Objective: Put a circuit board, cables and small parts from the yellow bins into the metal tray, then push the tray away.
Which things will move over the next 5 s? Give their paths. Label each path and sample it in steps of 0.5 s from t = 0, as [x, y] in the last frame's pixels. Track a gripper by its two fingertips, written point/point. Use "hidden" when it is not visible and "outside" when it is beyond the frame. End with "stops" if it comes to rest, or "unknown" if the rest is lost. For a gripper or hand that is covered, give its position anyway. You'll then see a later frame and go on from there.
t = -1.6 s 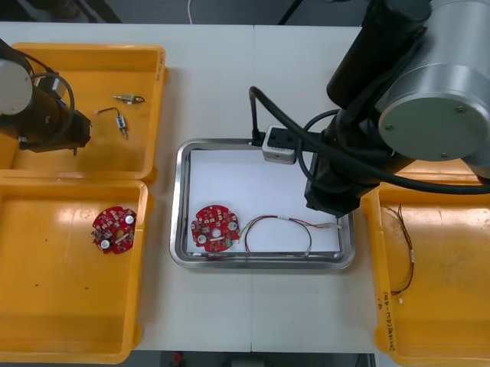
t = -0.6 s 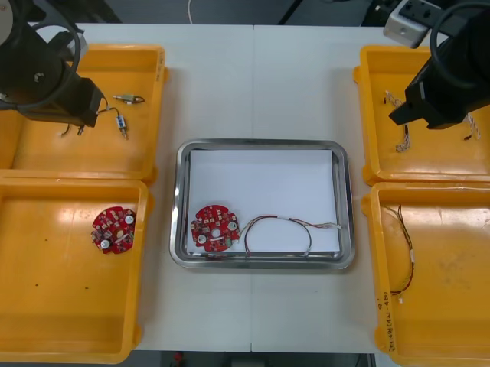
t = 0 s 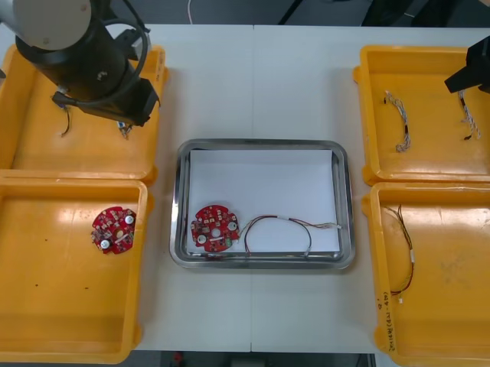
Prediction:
small yellow component with black lead: [138, 114] [173, 136] [208, 159] [213, 169] [215, 174] stops
robot's left gripper: [140, 123]/[133, 121] [192, 143]/[184, 143] [208, 167]/[201, 166] [212, 176]/[206, 175] [212, 181]/[205, 179] [220, 183]/[198, 178] [218, 181]/[195, 176] [196, 153]/[170, 150] [145, 123]/[116, 124] [113, 94]/[83, 98] [98, 81]/[68, 87]
robot's right gripper: [446, 88]/[471, 74] [480, 82]/outside [483, 95]/outside [471, 79]/outside [464, 70]/outside [461, 72]/[488, 71] [456, 81]/[484, 81] [457, 81]/[486, 81] [459, 80]/[488, 80] [449, 83]/[478, 82] [436, 91]/[463, 91]

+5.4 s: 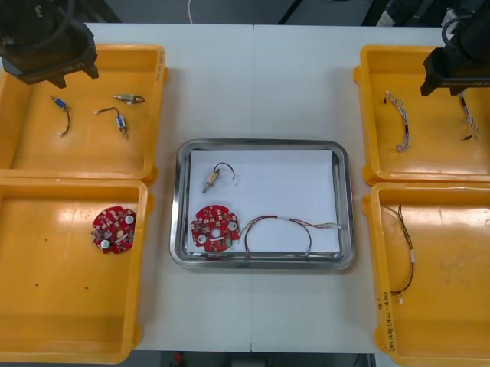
small blue component with black lead: [117, 121] [117, 121] [117, 121] [117, 121] [117, 121] [117, 121] [116, 121] [116, 121] [103, 117] [88, 108] [78, 95]
twisted white and blue cable: [400, 121] [400, 121] [400, 121] [400, 121] [400, 121] [400, 121] [401, 121] [401, 122] [405, 118] [413, 100] [406, 80]
robot's left gripper: [94, 77]/[66, 85] [97, 83]/[71, 93] [100, 96]/[77, 107] [118, 115]/[96, 124] [131, 124]/[110, 132] [135, 126]/[114, 134] [131, 128]/[118, 134] [128, 129]/[121, 132] [121, 128]/[114, 131] [99, 120]/[92, 123] [87, 103]/[79, 107]
robot's right gripper: [423, 96]/[448, 96] [415, 101]/[439, 101] [405, 107]/[428, 108] [401, 118]/[424, 120] [394, 130]/[416, 132] [395, 137]/[416, 139] [393, 135]/[415, 137] [403, 137]/[403, 137] [404, 134]/[404, 134] [421, 115]/[422, 115] [425, 72]/[426, 72]

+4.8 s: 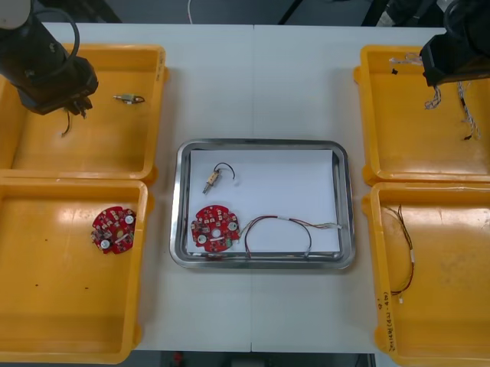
small blue component with black lead: [77, 98] [79, 92] [81, 87] stops
twisted white and blue cable: [421, 77] [382, 84] [344, 99] [323, 139] [306, 155] [293, 173] [287, 181] stops
robot's left gripper: [89, 109]/[82, 113] [89, 99]/[80, 102] [96, 98]/[87, 101] stops
robot's right gripper: [429, 88]/[430, 88] [402, 74]/[403, 74] [353, 101]/[353, 101] [329, 138]/[329, 137] [317, 148]/[317, 148] [299, 168]/[299, 168] [295, 175]/[295, 174] [297, 181]/[298, 174] [295, 191]/[298, 169] [296, 192]/[298, 169] [314, 187]/[317, 163]

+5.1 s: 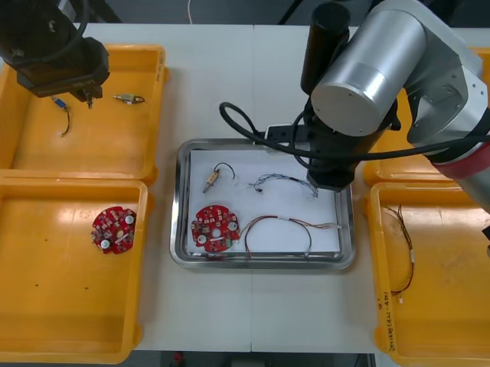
small blue component with black lead: [82, 86] [105, 86] [148, 98] [201, 112] [224, 140] [226, 158] [225, 166] [230, 170] [235, 174] stops
robot's left gripper: [98, 97]/[89, 99] [118, 97]/[109, 99] [159, 109]/[150, 110] [210, 124]/[201, 124] [231, 151]/[222, 150] [233, 169]/[225, 168] [232, 177]/[224, 175] [236, 180]/[228, 178] [243, 185]/[221, 179] [244, 185]/[221, 178] [246, 173]/[222, 168]
robot's right gripper: [320, 185]/[323, 160] [334, 151]/[340, 125] [387, 116]/[400, 91] [456, 100]/[478, 79] outside outside outside outside outside stops

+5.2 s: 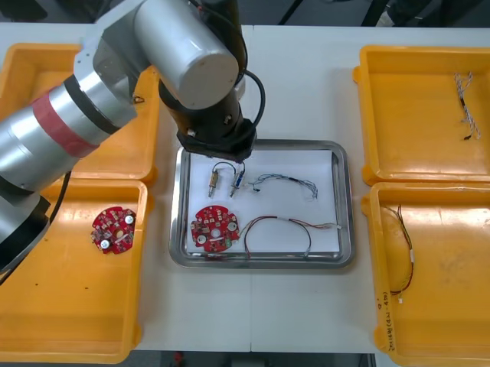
robot's left gripper: [241, 161]/[216, 157] [199, 134]/[171, 132] [151, 116]/[122, 117] [107, 132]/[77, 134] [69, 151]/[38, 156] [32, 177]/[1, 184] [20, 193]/outside stops
robot's right gripper: outside outside outside outside outside [458, 205]/[486, 202] [386, 205]/[408, 189] [348, 228]/[364, 203] [312, 250]/[321, 221] [284, 268]/[290, 239] [271, 263]/[271, 234]

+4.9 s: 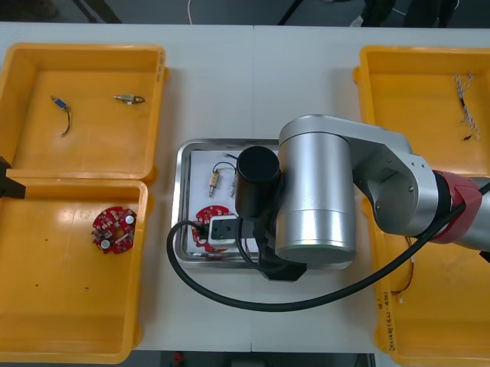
small yellow component with black lead: [218, 177] [218, 177] [218, 177] [218, 177] [218, 177] [218, 177] [218, 177] [218, 178] [216, 178] [215, 176] [215, 166]
small blue component with black lead: [237, 176] [237, 176] [237, 176] [237, 176] [237, 176] [237, 176] [237, 176] [236, 176] [235, 177] [234, 175] [234, 165]
twisted white and blue cable: hidden [285, 184] [285, 184] [285, 184] [285, 184] [285, 184] [285, 184] [284, 184] [282, 184] [281, 182] [281, 171]
metal tray lined with white paper: [262, 203] [262, 203] [262, 203] [262, 203] [262, 203] [262, 203] [262, 203] [261, 203] [260, 203] [259, 201] [259, 189]
round red circuit board: [215, 229] [215, 229] [215, 229] [215, 229] [215, 229] [215, 229] [215, 229] [215, 229] [214, 230] [213, 228] [213, 216]
red and black cable: [285, 229] hidden [285, 229] [285, 229] [285, 229] [285, 229] hidden hidden hidden hidden [281, 208]
robot's right gripper: [273, 263]/[273, 235] [271, 273]/[269, 245] [265, 276]/[264, 249] [261, 280]/[259, 254] [260, 285]/[259, 258] [259, 283]/[259, 257] [258, 279]/[257, 253] [259, 272]/[258, 256] [258, 268]/[258, 259] [258, 267]/[258, 259] [257, 252]/[257, 244]

